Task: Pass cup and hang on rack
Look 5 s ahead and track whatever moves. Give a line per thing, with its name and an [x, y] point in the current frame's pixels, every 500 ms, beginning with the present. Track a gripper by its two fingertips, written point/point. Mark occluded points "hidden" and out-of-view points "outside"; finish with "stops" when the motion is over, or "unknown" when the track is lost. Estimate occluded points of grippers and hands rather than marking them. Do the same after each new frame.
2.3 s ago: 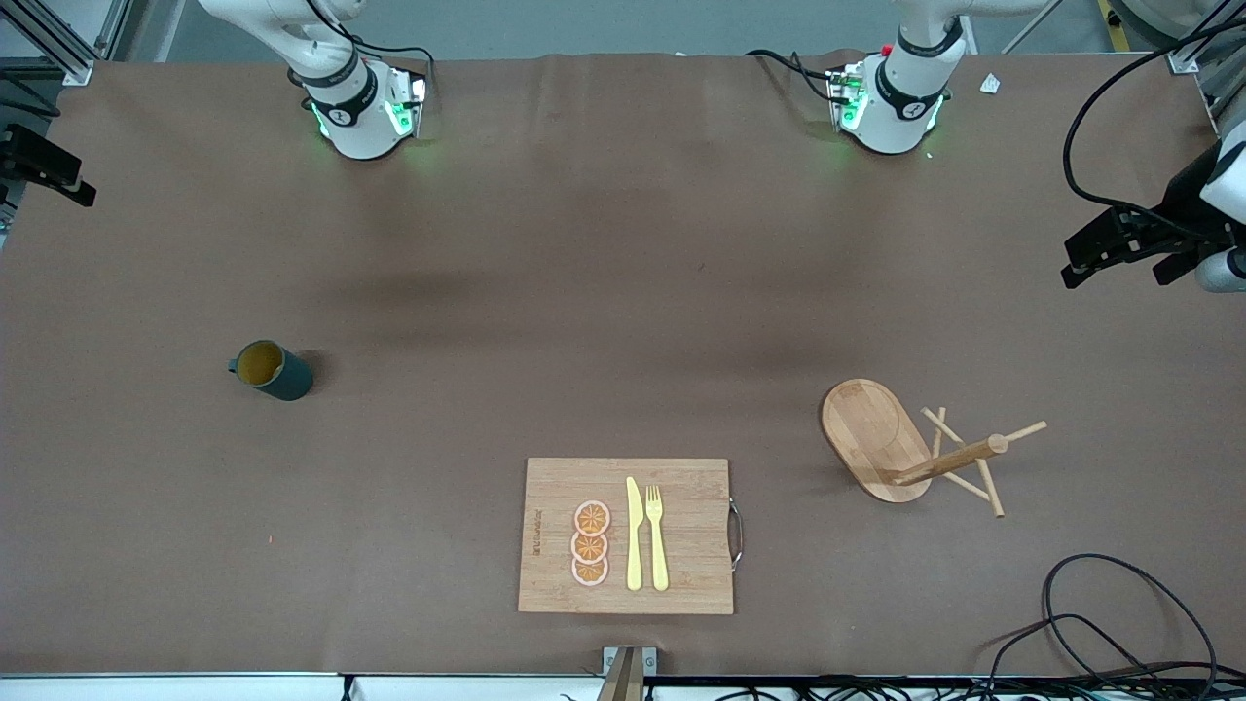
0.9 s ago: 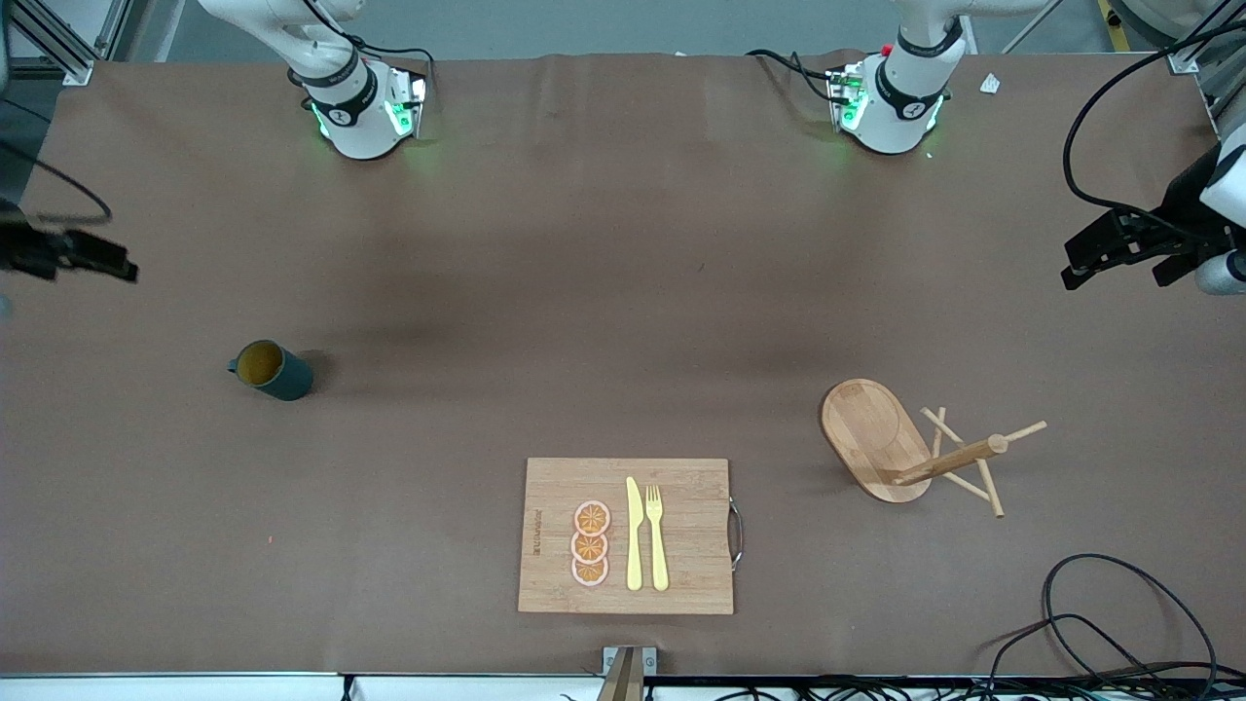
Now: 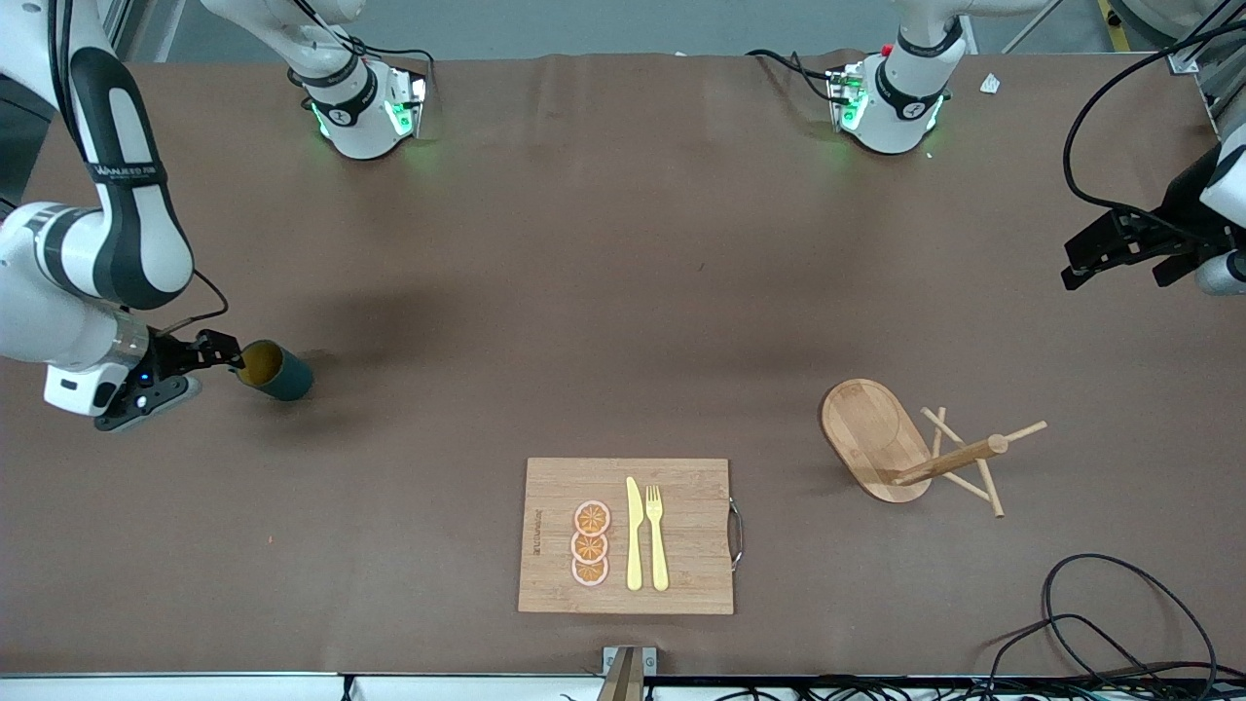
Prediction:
dark teal mug: [274, 370] [274, 370] [278, 368] [314, 365] [421, 350] [549, 326] [620, 322] [642, 327] stops
robot's right gripper: [185, 391]/[237, 364] [218, 391]/[263, 362] [250, 380]/[260, 373] [270, 379]/[273, 378] [393, 358]/[396, 357] [529, 321]/[532, 321] [602, 314]/[605, 314] [624, 323]/[627, 323] [612, 324]/[640, 329] [569, 317]/[624, 325] [375, 345]/[439, 349]

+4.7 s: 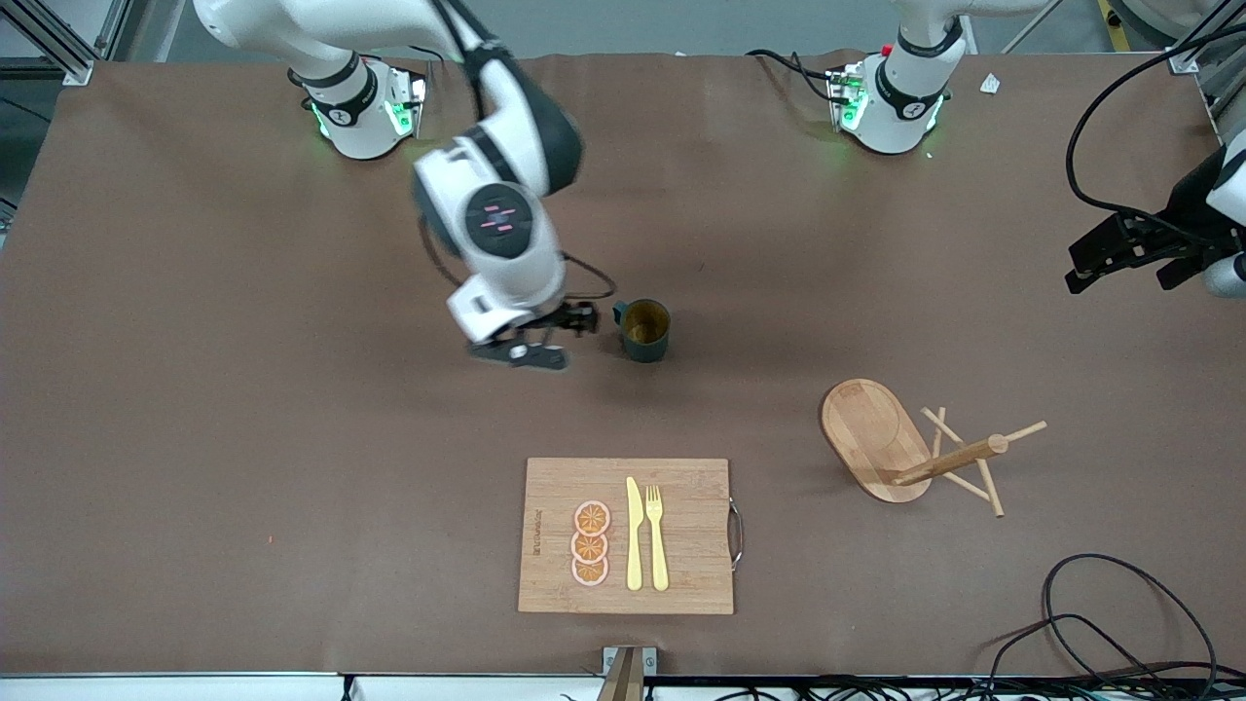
robot's left gripper: [1074, 287]/[1159, 283] [1045, 286]/[1127, 284] [919, 280]/[991, 258] [746, 286]/[804, 246] [636, 300]/[684, 261] [599, 304]/[639, 271] [607, 324]/[644, 292] [605, 342]/[642, 311] [612, 338]/[636, 318] [617, 332]/[626, 325] [615, 334]/[623, 326]
robot's right gripper: [515, 322]/[574, 330] [301, 349]/[368, 353] [135, 332]/[207, 333] [64, 325]/[139, 331] [63, 315]/[138, 320] [62, 305]/[138, 310] [41, 273]/[120, 278] [29, 235]/[110, 239] [14, 209]/[97, 214] [13, 196]/[96, 200] [15, 190]/[98, 194]

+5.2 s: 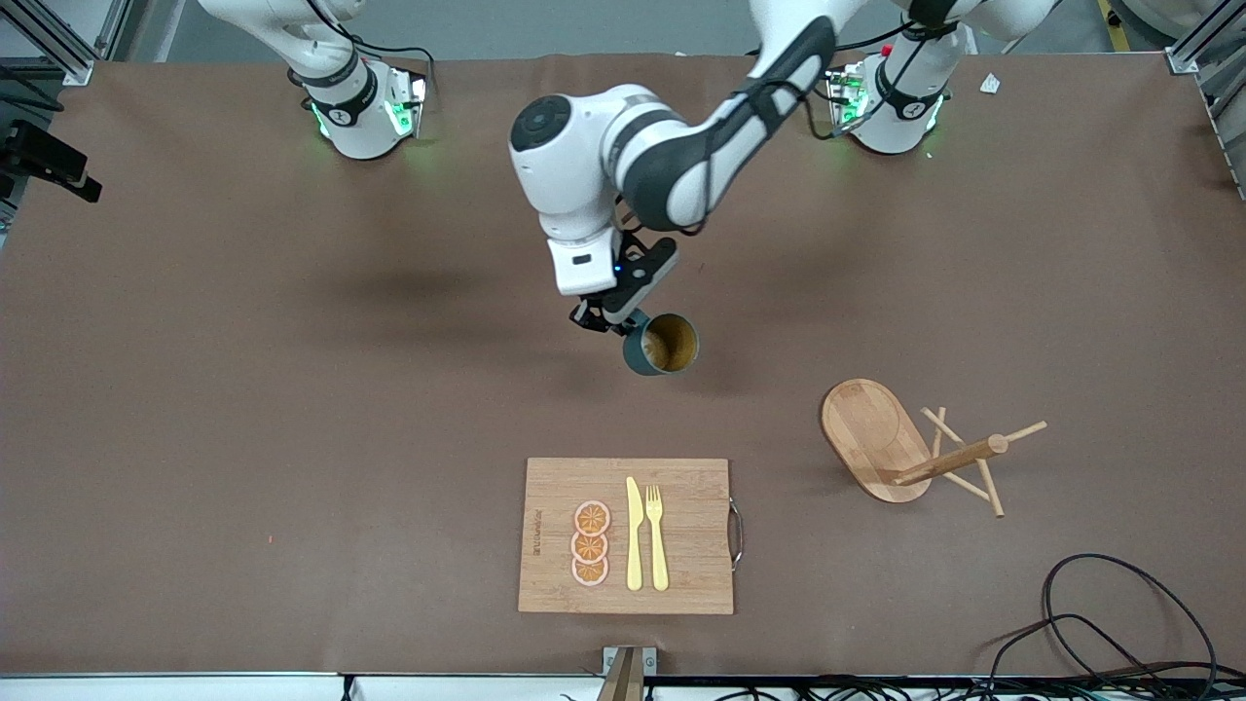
dark teal mug: [660, 345] [675, 362] [732, 361] [790, 361] [844, 367] [897, 378] [911, 386] [925, 395] [932, 405] [925, 417] [924, 417]
robot's left gripper: [619, 331]/[628, 322] [626, 338]/[634, 326] [656, 336]/[663, 324] [754, 328]/[760, 318] [845, 327]/[848, 318] [896, 343]/[897, 334] [925, 356]/[925, 349] [939, 363]/[937, 356] [945, 369]/[941, 355] [978, 387]/[966, 354] [1028, 382]/[1023, 340]

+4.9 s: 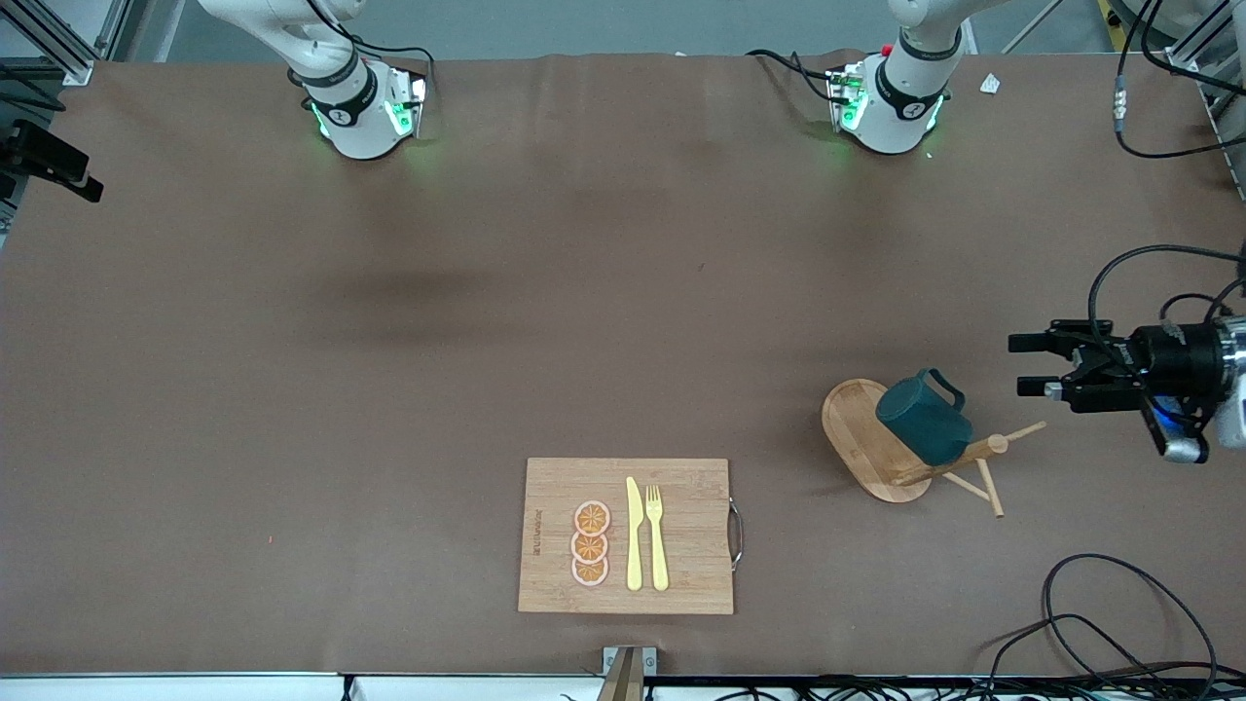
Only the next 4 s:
robot's left gripper: [1018, 386]/[1008, 345] [994, 348]/[1026, 316] [1017, 297]/[1089, 286] [994, 270]/[1072, 262] [1009, 277]/[1089, 275] [1019, 276]/[1101, 273] [1041, 275]/[1123, 268] [1030, 243]/[1112, 241] [1037, 245]/[1120, 249]

